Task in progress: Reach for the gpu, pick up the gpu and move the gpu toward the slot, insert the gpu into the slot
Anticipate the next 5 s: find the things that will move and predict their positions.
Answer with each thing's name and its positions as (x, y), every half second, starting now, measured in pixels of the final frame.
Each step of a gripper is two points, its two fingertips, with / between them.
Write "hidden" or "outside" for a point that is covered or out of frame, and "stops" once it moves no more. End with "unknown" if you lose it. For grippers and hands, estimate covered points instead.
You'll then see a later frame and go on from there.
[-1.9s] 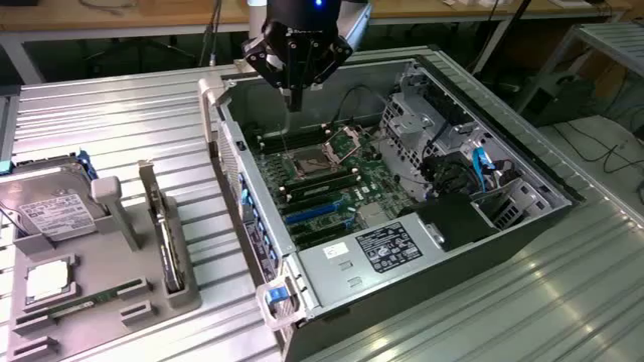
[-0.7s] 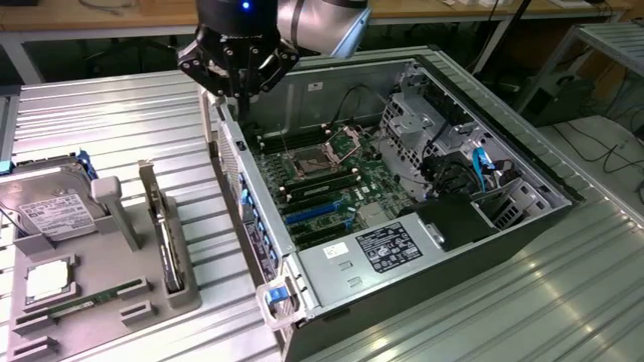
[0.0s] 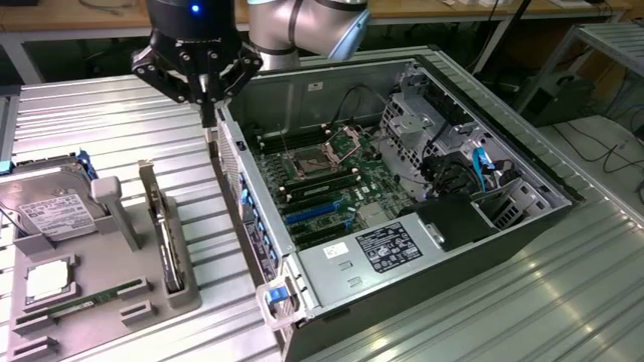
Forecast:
gripper: (212, 122)/(211, 122) (190, 126)/(189, 126) (155, 132)/(154, 132) (131, 136)/(130, 137) (109, 140)/(108, 140) (109, 140)/(108, 140) (109, 140)/(108, 140) (113, 140)/(104, 141) (124, 138)/(91, 142) (133, 136)/(80, 142) (132, 136)/(80, 144)

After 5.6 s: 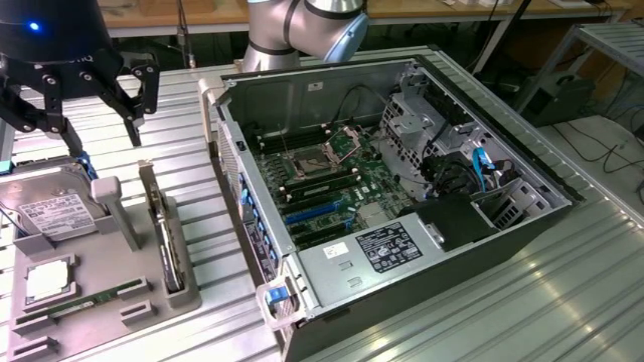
gripper: (133, 141)/(80, 150) (135, 153)/(82, 164) (139, 162)/(85, 174) (150, 164)/(97, 175) (155, 172)/(103, 184) (166, 177)/(116, 188) (168, 181)/(118, 194) (168, 184)/(120, 197) (170, 189)/(122, 202) (171, 193)/(125, 207) (173, 198)/(127, 212)

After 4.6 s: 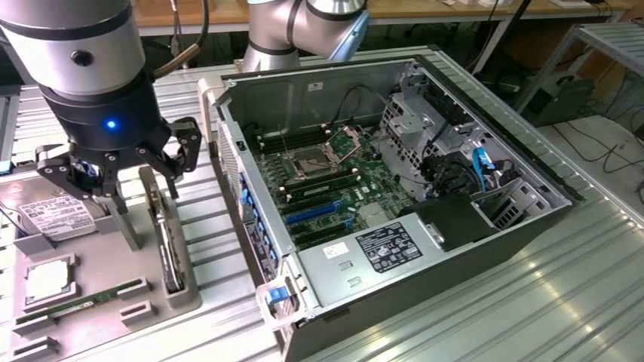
gripper: (171, 194)/(125, 208) (173, 199)/(128, 213) (174, 203)/(130, 217) (176, 208)/(132, 221) (177, 212)/(134, 225) (178, 216)/(136, 229) (179, 219)/(138, 233) (180, 222)/(139, 236) (181, 225)/(140, 238) (181, 228)/(141, 242) (182, 231)/(143, 245)

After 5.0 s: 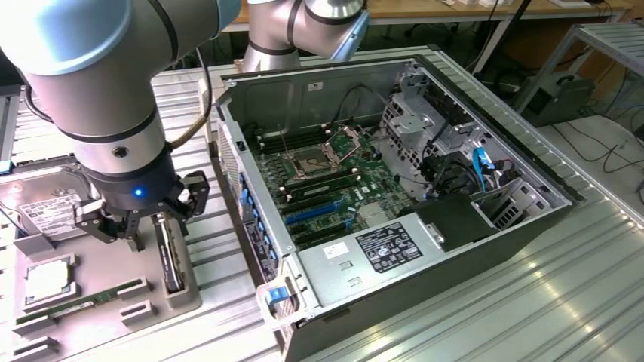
graphics card: (164, 233) (164, 233) (164, 233) (164, 233) (164, 233) (164, 233) (164, 233) (164, 233) (162, 229) (158, 222) (154, 213)
gripper: (182, 231)/(143, 245) (183, 235)/(145, 248) (184, 238)/(146, 251) (185, 238)/(146, 251) (183, 239)/(147, 251) (177, 242)/(155, 249) (173, 243)/(159, 248) (173, 243)/(159, 248) (170, 237)/(156, 241) (167, 228)/(152, 232) (163, 218)/(148, 223)

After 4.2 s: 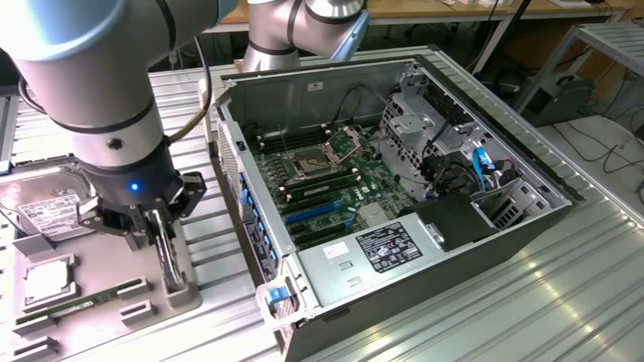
graphics card: (161, 227) (157, 219) (153, 210) (148, 201) (144, 191) (139, 179) (134, 166) (138, 156) (144, 146) (150, 137) (180, 133)
gripper: (169, 233)/(155, 238) (165, 224)/(150, 229) (161, 214)/(146, 218) (157, 202)/(141, 207) (153, 190)/(135, 195) (148, 177)/(129, 182) (142, 163)/(123, 167) (136, 147)/(116, 151) (137, 139)/(116, 143) (160, 135)/(140, 140) (185, 132)/(166, 136)

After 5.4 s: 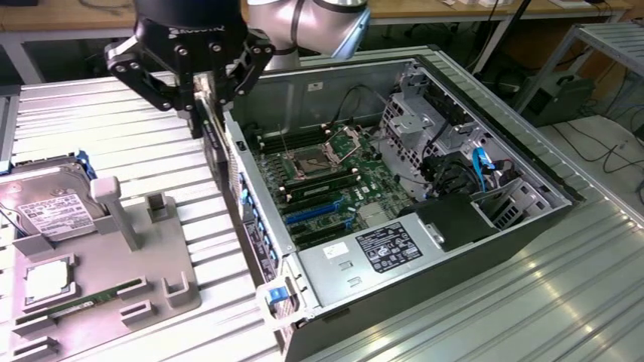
graphics card: (211, 130) (228, 128) (245, 127) (263, 125) (275, 124) (287, 122) (299, 121) (311, 119) (323, 117) (332, 116) (339, 116)
gripper: (210, 129)/(192, 133) (232, 126)/(216, 129) (248, 123)/(232, 127) (263, 121)/(247, 125) (274, 120)/(259, 123) (287, 118)/(272, 121) (299, 116)/(285, 119) (310, 115)/(297, 118) (321, 113)/(308, 116) (331, 112)/(318, 115) (340, 110)/(327, 113)

